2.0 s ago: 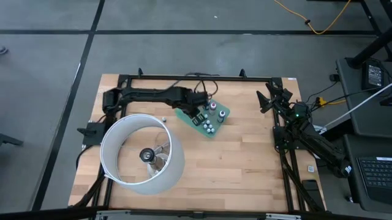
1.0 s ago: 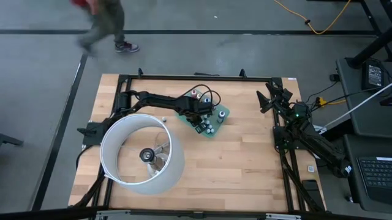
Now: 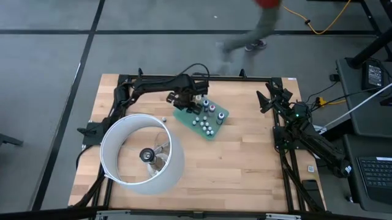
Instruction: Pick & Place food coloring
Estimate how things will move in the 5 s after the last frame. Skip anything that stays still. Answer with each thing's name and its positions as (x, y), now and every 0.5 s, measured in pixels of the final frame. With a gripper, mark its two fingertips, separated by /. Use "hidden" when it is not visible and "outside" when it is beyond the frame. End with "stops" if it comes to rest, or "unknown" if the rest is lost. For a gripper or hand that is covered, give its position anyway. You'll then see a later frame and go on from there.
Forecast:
robot's left gripper: (182, 110)/(187, 112) (173, 98)/(180, 99) (163, 103)/(171, 104) (158, 113)/(167, 114) (160, 119)/(168, 119) (161, 119)/(167, 120) (163, 120)/(165, 120) (162, 118)/(165, 118) (164, 104)/(167, 104) (175, 102)/(177, 103) (185, 111)/(187, 112)

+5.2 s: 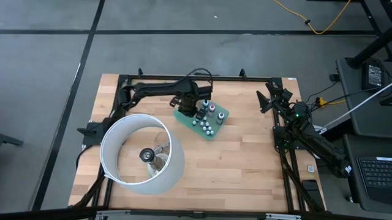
robot's left gripper: (187, 115)/(189, 116) (186, 119)/(188, 120) (186, 119)/(189, 122) (186, 114)/(192, 118) (193, 107)/(201, 114) (186, 101)/(191, 111) (172, 111)/(172, 123) (161, 109)/(163, 121) (155, 105)/(160, 115) (154, 109)/(159, 119) (151, 100)/(156, 111)

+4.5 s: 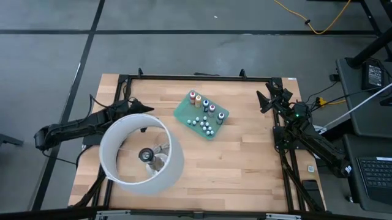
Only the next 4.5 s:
robot's left gripper: (154, 109)/(159, 119) (151, 100)/(156, 111) (146, 94)/(153, 105) (150, 97)/(156, 109) stops

